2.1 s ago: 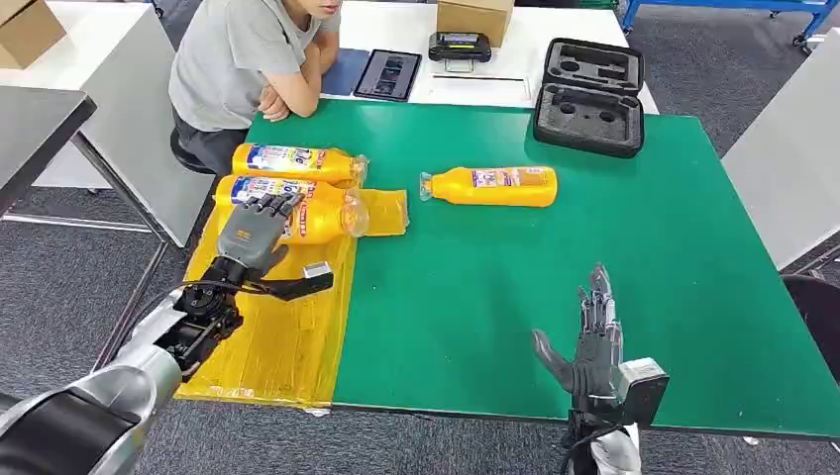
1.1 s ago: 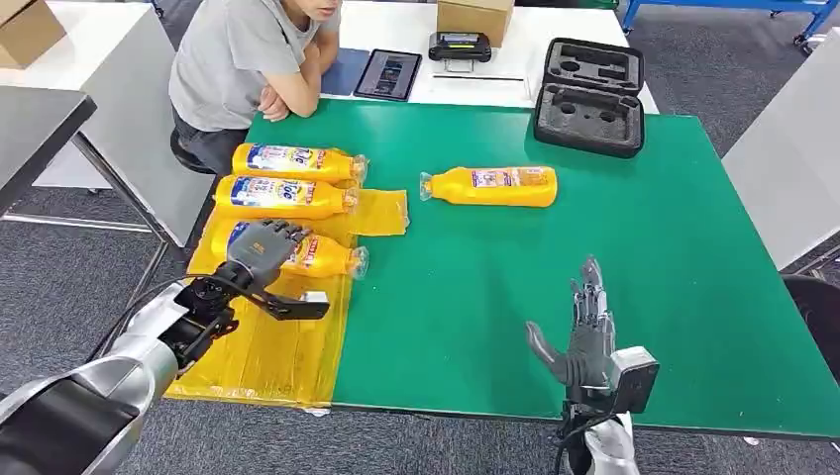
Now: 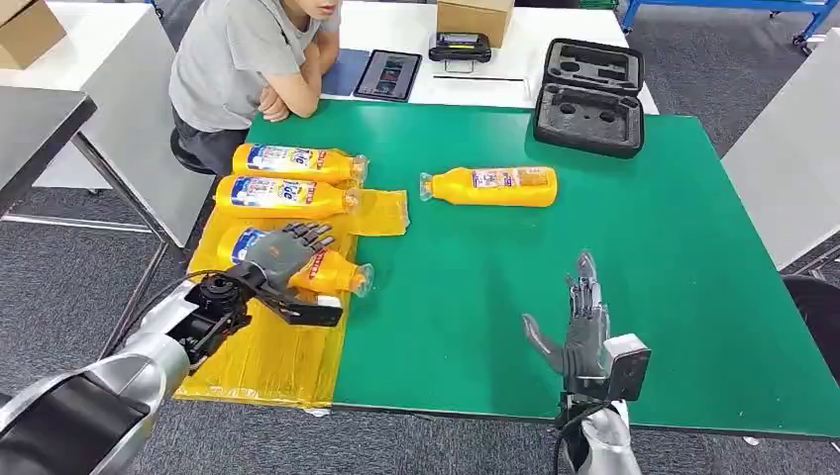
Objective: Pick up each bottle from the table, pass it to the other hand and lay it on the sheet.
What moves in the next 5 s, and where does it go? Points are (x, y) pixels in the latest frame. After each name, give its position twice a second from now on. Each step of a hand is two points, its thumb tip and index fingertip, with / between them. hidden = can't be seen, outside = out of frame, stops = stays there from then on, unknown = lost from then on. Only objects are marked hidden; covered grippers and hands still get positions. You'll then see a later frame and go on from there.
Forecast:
orange detergent bottle: (291, 261) (293, 260) (291, 262) (289, 253) (287, 245) (283, 240) (280, 237) stops
orange detergent bottle: (491, 186) (491, 186) (491, 186) (491, 186) (491, 186) (492, 223) (493, 270) (495, 316) stops
left robot hand: (304, 294)/(333, 239) (315, 295)/(345, 236) (328, 306)/(358, 244) (338, 312)/(345, 238) (348, 319)/(332, 232) (347, 322)/(320, 234) (343, 324)/(308, 239) (339, 327)/(297, 243) (331, 317)/(285, 235) (336, 312)/(293, 227) (346, 305)/(309, 213)
right robot hand: (525, 315)/(585, 251) (526, 320)/(587, 257) (535, 333)/(597, 273) (555, 327)/(626, 268) (575, 320)/(654, 262) (564, 323)/(646, 261) (546, 328)/(629, 262) (528, 333)/(612, 262) (517, 340)/(599, 264) (520, 347)/(582, 261) (547, 339)/(585, 250)
human hand on the left: outside outside outside outside (281, 219)/(280, 251) (330, 248)/(325, 275) (391, 283)/(381, 305) (451, 319)/(437, 336) (446, 176)/(457, 161) outside outside
human hand on the right: (268, 87)/(259, 102) (268, 87)/(259, 102) (266, 87)/(257, 102) (264, 89)/(257, 106) (262, 91)/(257, 109) outside outside outside (262, 86)/(258, 102) (244, 78)/(237, 93) (248, 81)/(241, 97)

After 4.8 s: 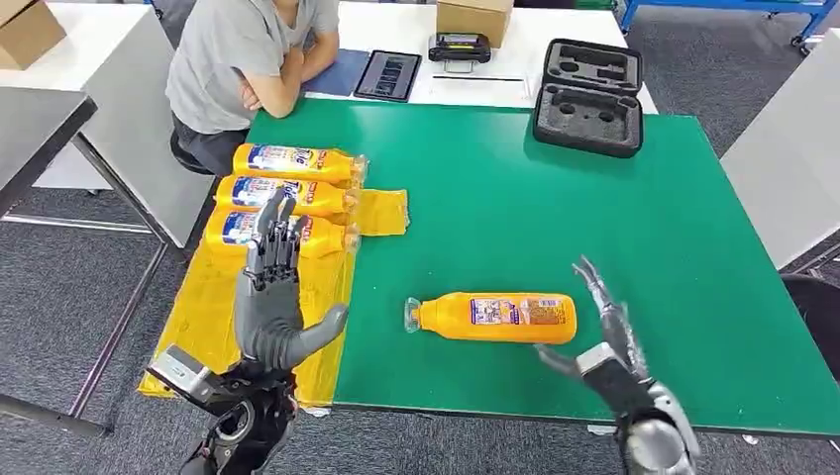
left robot hand: (343, 308)/(304, 218) (352, 300)/(316, 205) (356, 298)/(319, 202) (363, 301)/(328, 204) (369, 302)/(336, 204) (375, 302)/(343, 203) (377, 302)/(347, 203) stops
right robot hand: (537, 346)/(581, 257) (562, 327)/(591, 240) (553, 327)/(572, 240) (544, 338)/(559, 250) (538, 348)/(547, 261) (535, 356)/(538, 272) (538, 359)/(536, 278) (538, 358)/(535, 278) (538, 355)/(535, 274) (542, 358)/(541, 277) (550, 365)/(549, 282)

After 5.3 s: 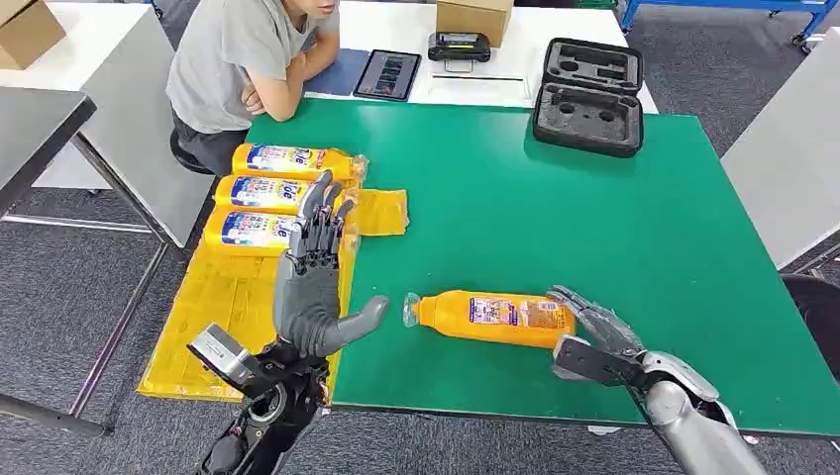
orange detergent bottle: (494, 318) (494, 318) (494, 318) (494, 318) (494, 318) (494, 318) (496, 316) (499, 314) (494, 306) (491, 277) (494, 263)
right robot hand: (554, 369)/(554, 286) (557, 362)/(558, 280) (559, 353)/(562, 271) (554, 353)/(557, 270) (549, 354)/(550, 272) (545, 358)/(544, 276) (546, 353)/(542, 283) (549, 346)/(541, 290) (541, 340)/(535, 283) (528, 324)/(536, 268) (523, 324)/(540, 266)

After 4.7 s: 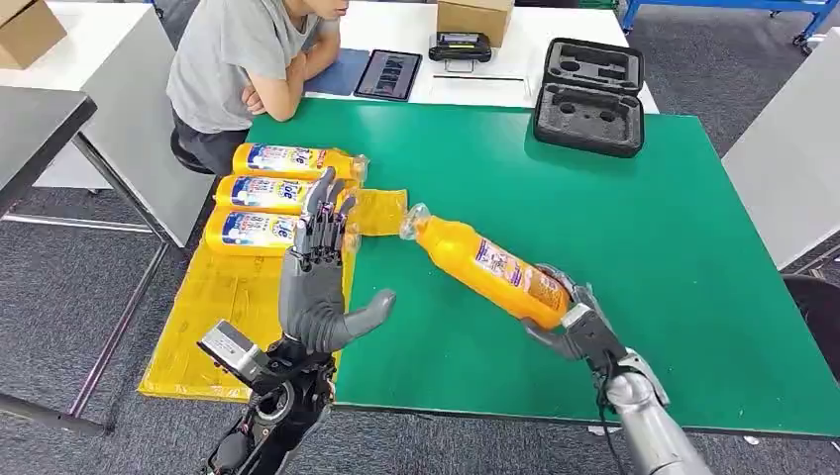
orange detergent bottle: (491, 269) (496, 260) (495, 237) (473, 237) (437, 253) (400, 268) (406, 268) (429, 255) (439, 249) (430, 254) (424, 257)
left robot hand: (390, 293)/(353, 198) (400, 300)/(369, 206) (420, 323)/(394, 241) (435, 333)/(411, 248) (446, 334)/(421, 238) (458, 335)/(432, 227) stops
right robot hand: (524, 321)/(537, 265) (522, 325)/(542, 266) (514, 318)/(545, 254) (498, 325)/(526, 254) (477, 342)/(493, 261) (455, 358)/(461, 269) (456, 359)/(461, 271) (470, 345)/(482, 263) (475, 338)/(491, 259) (469, 341)/(483, 263) (464, 344)/(476, 266)

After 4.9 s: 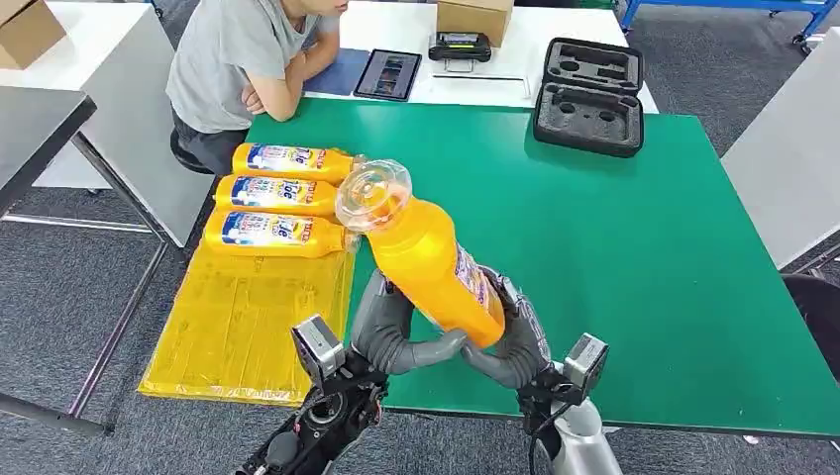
orange detergent bottle: (424, 257) (424, 258) (425, 258) (425, 258) (429, 260) (428, 258) (412, 254) (384, 254) (346, 259) (308, 269) (291, 273)
left robot hand: (463, 335)/(430, 228) (461, 329)/(427, 232) (459, 323)/(424, 236) (457, 318)/(420, 240) (460, 317)/(421, 242) (457, 315)/(417, 241) (433, 305)/(403, 235) (388, 292)/(379, 228) (343, 289)/(348, 231) (308, 296)/(319, 241) (290, 299)/(304, 244)
right robot hand: (465, 344)/(476, 266) (464, 344)/(476, 266) (463, 344)/(476, 266) (462, 344)/(476, 266) (456, 348)/(474, 262) (448, 351)/(475, 252) (455, 347)/(490, 252) (470, 352)/(514, 259) (480, 355)/(530, 262) (484, 353)/(534, 262) (487, 352)/(538, 262)

